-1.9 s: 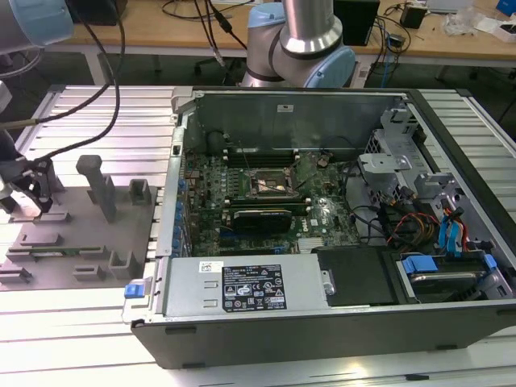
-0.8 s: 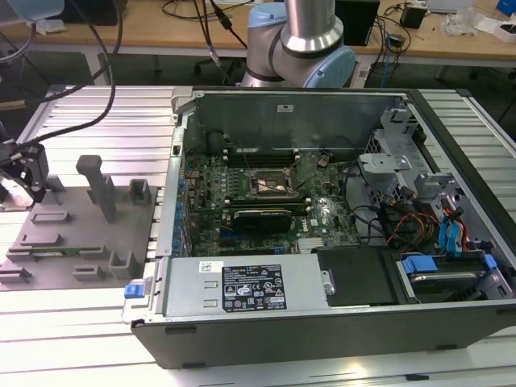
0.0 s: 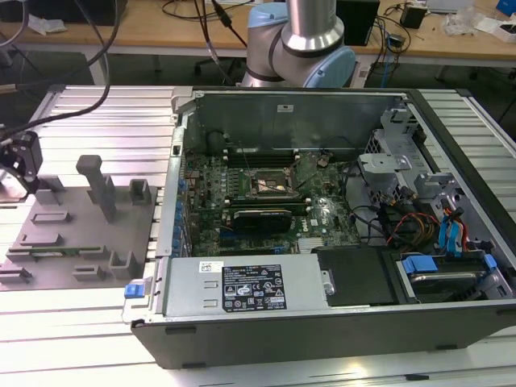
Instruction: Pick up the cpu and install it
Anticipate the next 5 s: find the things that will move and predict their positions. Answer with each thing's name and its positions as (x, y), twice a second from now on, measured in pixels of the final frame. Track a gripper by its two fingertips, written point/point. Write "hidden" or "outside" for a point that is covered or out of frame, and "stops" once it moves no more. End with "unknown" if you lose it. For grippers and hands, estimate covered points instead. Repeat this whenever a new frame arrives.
square silver CPU: (10, 189) (6, 185) (4, 181) (2, 175) (0, 169) (0, 166) (0, 164) hidden hidden hidden hidden
gripper: (38, 193)/(7, 194) (36, 189)/(4, 190) (33, 185)/(1, 186) (30, 180)/outside (26, 175)/outside (24, 172)/outside (20, 167)/outside (16, 160)/outside (11, 153)/outside (5, 145)/outside outside

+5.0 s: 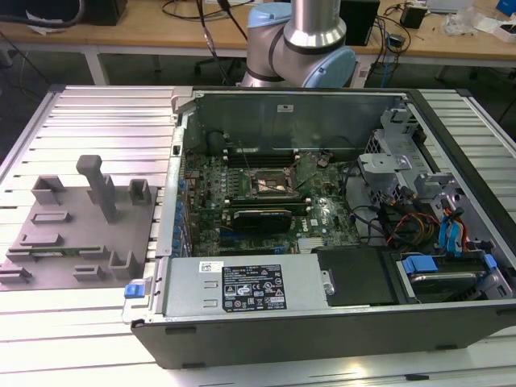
gripper: outside outside outside (3, 126)/outside (11, 125)/outside (10, 122)/outside (16, 122)/outside (25, 122)/outside (30, 122)/outside (36, 122)/outside (41, 122)/(2, 123)

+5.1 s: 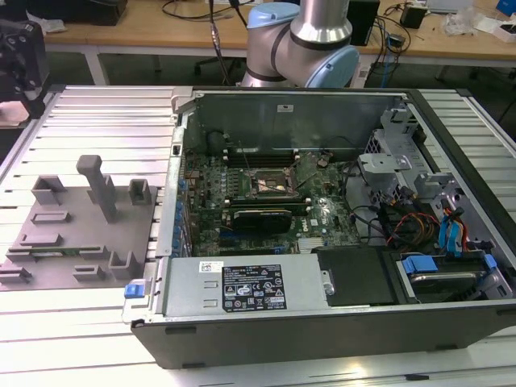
square silver CPU: (9, 114) (14, 114) (20, 114) (28, 114) (37, 114) (42, 114) (55, 114) (67, 114) (76, 114) (87, 114) (101, 114)
gripper: (42, 122)/(3, 123) (48, 122)/(9, 123) (54, 122)/(15, 123) (62, 122)/(24, 123) (70, 122)/(31, 123) (76, 122)/(37, 123) (88, 122)/(50, 123) (98, 122)/(60, 123) (107, 121)/(69, 123) (116, 121)/(79, 123) (129, 121)/(91, 122)

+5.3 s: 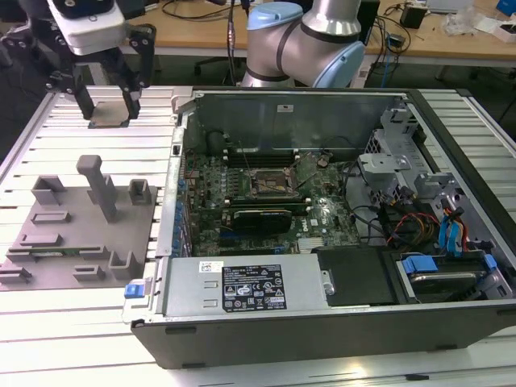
square silver CPU: (110, 114) (128, 114) (146, 114) (166, 114) (186, 114) (206, 114) (228, 114) (248, 114) (257, 117) (263, 121) (272, 126)
gripper: (138, 121)/(101, 122) (156, 121)/(120, 122) (173, 121)/(136, 122) (195, 121)/(159, 122) (210, 121)/(174, 122) (226, 120)/(191, 122) (246, 120)/(211, 122) (266, 120)/(232, 121) (273, 120)/(238, 121) (280, 127)/(246, 128) (288, 132)/(255, 132)

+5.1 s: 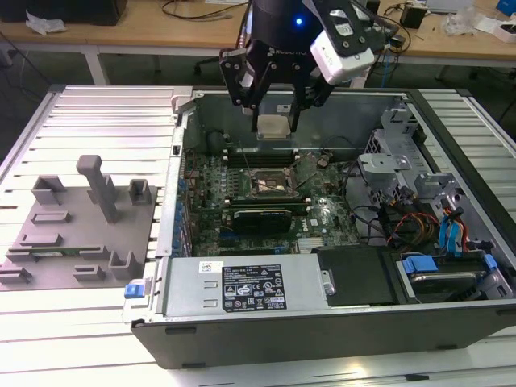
square silver CPU: (273, 127) (274, 129) (274, 131) (275, 133) (275, 134) (275, 136) (276, 138) (277, 143) (279, 148) (280, 153) (281, 156)
gripper: (288, 132)/(256, 132) (288, 133)/(256, 133) (289, 135)/(257, 135) (289, 137)/(258, 137) (289, 138)/(258, 138) (289, 140)/(259, 140) (289, 142)/(260, 143) (290, 146)/(262, 146) (292, 152)/(264, 152) (293, 157)/(265, 157) (294, 160)/(267, 160)

